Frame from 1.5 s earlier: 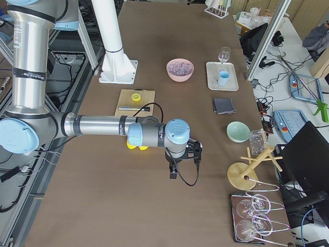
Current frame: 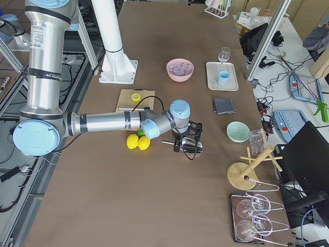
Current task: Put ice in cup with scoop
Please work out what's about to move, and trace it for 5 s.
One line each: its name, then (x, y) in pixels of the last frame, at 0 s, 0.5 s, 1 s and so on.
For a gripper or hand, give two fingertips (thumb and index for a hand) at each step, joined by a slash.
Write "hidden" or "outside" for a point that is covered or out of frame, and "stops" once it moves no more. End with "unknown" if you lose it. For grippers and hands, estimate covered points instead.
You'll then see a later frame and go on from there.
metal scoop: (186, 145) (186, 145) (186, 145) (186, 145) (186, 145) (186, 145) (186, 145) (186, 142) (186, 135) (185, 123) (185, 108)
robot's left gripper: (190, 1)/(189, 6) (192, 5)/(189, 10) (192, 14)/(188, 18) (191, 22)/(185, 25) (189, 31)/(181, 32) (187, 37)/(177, 38) (185, 45)/(175, 46) (183, 52)/(173, 53) (182, 56)/(171, 57) (182, 62)/(171, 63) (185, 63)/(174, 64)
robot's right gripper: (181, 136)/(178, 151) (180, 129)/(176, 142) (172, 132)/(169, 145) (169, 136)/(166, 149) (168, 137)/(165, 147) (167, 141)/(165, 145) (167, 139)/(166, 146) (167, 141)/(166, 144) (165, 137)/(165, 140) (169, 129)/(170, 132) (171, 117)/(173, 119)

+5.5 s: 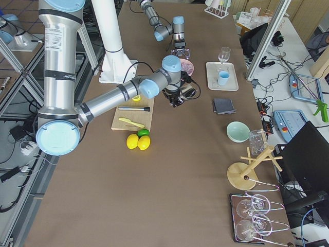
metal scoop: (184, 94) (176, 80) (175, 76) (176, 73) (178, 70) (178, 69) (178, 69) (178, 69) (178, 70) stops
person's hand: outside outside outside outside outside outside outside (309, 44)/(307, 46) (305, 49)/(303, 52) stops
robot's right gripper: (172, 101)/(175, 103) (166, 86)/(169, 87) (167, 81)/(170, 82) (171, 78)/(174, 79) (173, 73)/(176, 74) (173, 72)/(176, 73) (172, 74)/(175, 74) (172, 74)/(175, 75) (173, 78)/(176, 78) (173, 80)/(176, 80) (173, 81)/(176, 81)

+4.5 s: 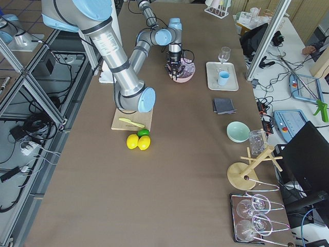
metal scoop: (179, 72) (179, 72) (180, 72) (180, 72) (181, 71) (182, 70) (185, 68) (189, 66) (193, 64) (213, 68) (219, 71)
person's hand: (304, 50)/(303, 52) (304, 50)/(303, 52) (304, 50)/(303, 52) (304, 50)/(303, 52) (304, 50)/(303, 52) (304, 50)/(303, 52) (307, 48)/(305, 51) (313, 45)/(311, 48) (318, 42)/(317, 44) outside outside
robot's left gripper: (182, 65)/(171, 66) (181, 66)/(170, 66) (181, 66)/(170, 67) (181, 66)/(170, 67) (181, 66)/(170, 67) (181, 66)/(170, 66) (181, 66)/(170, 66) (181, 65)/(170, 66) (181, 65)/(170, 65) (182, 60)/(171, 61) (184, 48)/(173, 49)
robot's right gripper: (173, 80)/(176, 80) (173, 81)/(176, 81) (173, 81)/(175, 81) (171, 81)/(173, 81) (169, 79)/(172, 80) (170, 78)/(173, 79) (171, 77)/(173, 79) (173, 76)/(175, 77) (181, 74)/(183, 76) (197, 75)/(199, 77) (208, 77)/(210, 79)

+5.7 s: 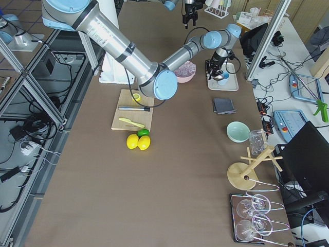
metal scoop: (218, 75) (218, 74) (219, 73) (213, 90) (204, 119) (195, 148) (191, 160) (190, 165) (190, 168) stops
robot's left gripper: (193, 28)/(186, 31) (202, 5)/(200, 10) outside outside outside outside outside stops
robot's right gripper: (206, 77)/(208, 79) (207, 76)/(210, 78) (208, 73)/(211, 75) (202, 81)/(204, 83) (182, 113)/(183, 116) (171, 145)/(171, 148) (170, 161)/(169, 164) (169, 163)/(169, 166) (168, 164)/(167, 168) (168, 161)/(167, 170) (168, 157)/(168, 174)

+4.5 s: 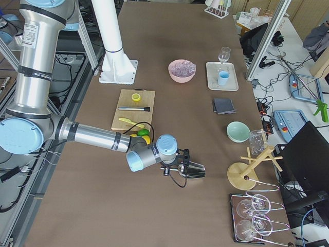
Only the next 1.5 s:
robot's right gripper: (168, 161)/(167, 170) (168, 157)/(168, 174) (164, 153)/(165, 172) (159, 159)/(160, 178)

